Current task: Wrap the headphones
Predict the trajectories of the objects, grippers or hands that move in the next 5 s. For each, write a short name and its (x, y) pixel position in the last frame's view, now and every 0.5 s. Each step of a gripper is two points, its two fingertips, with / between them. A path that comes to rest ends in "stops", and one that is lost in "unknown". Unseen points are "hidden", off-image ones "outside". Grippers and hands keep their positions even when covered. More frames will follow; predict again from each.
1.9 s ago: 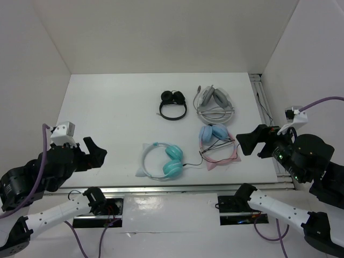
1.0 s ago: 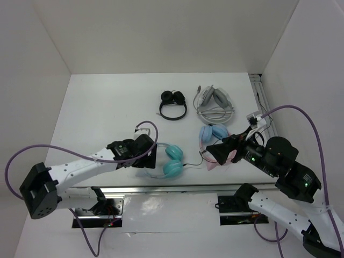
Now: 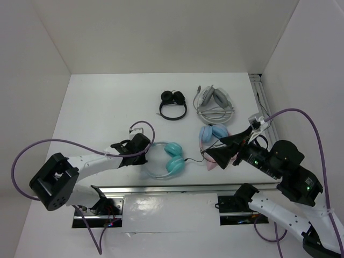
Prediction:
teal cat-ear headphones: (161, 160) (153, 146) (117, 127) (106, 122) (94, 116) (80, 111) (71, 107) (81, 104) (131, 124) (159, 166) (164, 186)
robot's left gripper: (142, 160)/(143, 160) (132, 145)/(133, 145) (90, 127)/(91, 127) (86, 122)/(87, 122) (79, 120)/(80, 120) (52, 116)/(53, 115) (42, 116)/(43, 116) (53, 111)/(54, 110) (97, 121)/(98, 121) (145, 150)/(146, 150) (155, 165)/(155, 166)
robot's right gripper: (206, 148)/(219, 139) (200, 144)/(214, 135) (193, 147)/(202, 128) (171, 134)/(182, 120) (164, 125)/(174, 113) (169, 126)/(176, 118) (173, 124)/(173, 124) (161, 143)/(161, 143) (179, 139)/(179, 139) (198, 125)/(198, 125) (200, 122)/(200, 122)

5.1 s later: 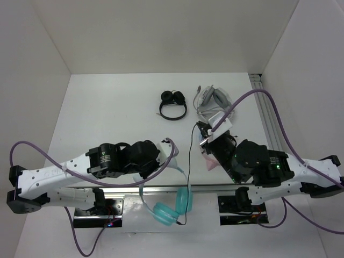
teal cat-ear headphones: (166, 191) (170, 191) (168, 184) (161, 174) (160, 152) (157, 134) (148, 128) (134, 112) (119, 97) (108, 90) (110, 95)
robot's left gripper: (157, 167)/(157, 168) (160, 166)/(161, 167) (155, 158)/(155, 159) (146, 151)/(146, 151) (138, 137)/(138, 138) (132, 126)/(133, 126) (122, 125)/(123, 125) (111, 119)/(112, 119) (100, 108)/(101, 108) (82, 100)/(83, 99) (82, 102)/(83, 102)
robot's right gripper: (196, 122)/(196, 122) (190, 113)/(190, 113) (186, 117)/(186, 117) (175, 129)/(175, 129) (158, 148)/(158, 148) (150, 164)/(150, 164) (147, 168)/(147, 168) (141, 182)/(141, 178) (141, 192)/(139, 188) (142, 197)/(141, 193) (140, 207)/(140, 207)

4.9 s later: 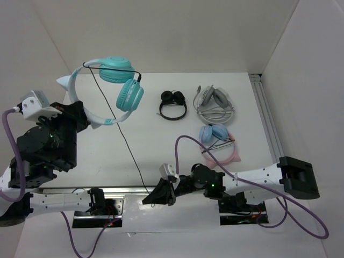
teal cat-ear headphones: (103, 91) (125, 103) (141, 128) (149, 157) (153, 166) (151, 158) (148, 149) (150, 148) (154, 132) (151, 118) (148, 114)
robot's left gripper: (79, 101)/(80, 101) (101, 105)/(102, 104) (114, 120)/(115, 121) (135, 146)/(136, 147) (138, 149)/(138, 149) (129, 141)/(129, 142) (124, 137)/(125, 137) (131, 133)/(132, 134) (130, 117)/(131, 117) (121, 107)/(122, 107) (117, 105)/(118, 105)
robot's right gripper: (142, 202)/(142, 202) (139, 199)/(139, 199) (157, 170)/(157, 170) (179, 147)/(179, 147) (184, 124)/(184, 124) (171, 111)/(171, 111) (163, 106)/(163, 106) (159, 119)/(159, 119) (151, 134)/(151, 132) (150, 138)/(150, 136) (149, 142)/(149, 138)

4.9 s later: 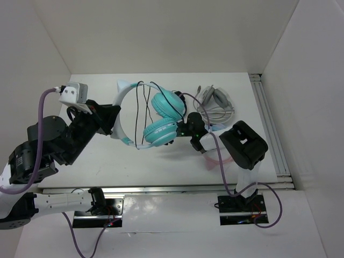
teal cat-ear headphones: (148, 114) (146, 114) (144, 114) (141, 114) (139, 114) (134, 111) (134, 105) (134, 101) (138, 111) (141, 124) (141, 140)
robot's left gripper: (118, 105)/(119, 106) (116, 105)/(117, 105) (113, 105)/(114, 105) (113, 105)/(114, 105) (111, 105)/(112, 106) (104, 104)/(105, 104) (96, 101)/(97, 101) (102, 93)/(103, 93) (113, 110)/(114, 110) (114, 116)/(115, 116) (116, 127)/(117, 127)
robot's right gripper: (149, 141)/(150, 138) (147, 143)/(148, 141) (146, 145)/(146, 139) (142, 145)/(142, 141) (141, 147)/(142, 142) (141, 145)/(141, 144) (136, 167)/(137, 166) (145, 173)/(145, 172) (143, 166)/(144, 165) (139, 144)/(140, 143) (152, 133)/(152, 132)

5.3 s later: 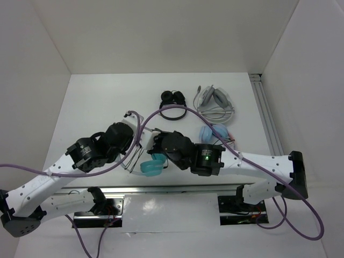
teal cat-ear headphones: (142, 153) (144, 154) (143, 151) (136, 158) (136, 152) (139, 138) (126, 113) (127, 100) (120, 97) (112, 94) (109, 93)
robot's left gripper: (122, 138)/(123, 138) (126, 139)/(127, 139) (124, 134)/(125, 135) (118, 141)/(119, 141) (117, 137)/(118, 138) (119, 132)/(120, 132) (105, 116)/(106, 116) (107, 103)/(107, 103) (94, 99)/(95, 98) (86, 105)/(99, 96) (61, 93)/(78, 81)
robot's right gripper: (155, 130)/(155, 129) (160, 125)/(160, 124) (162, 122)/(162, 121) (170, 115)/(175, 107) (175, 110)/(190, 95) (187, 102)/(209, 93) (183, 118)/(202, 109) (181, 126)/(200, 117) (179, 134)/(196, 124) (175, 137)/(192, 127) (181, 134)/(200, 127)

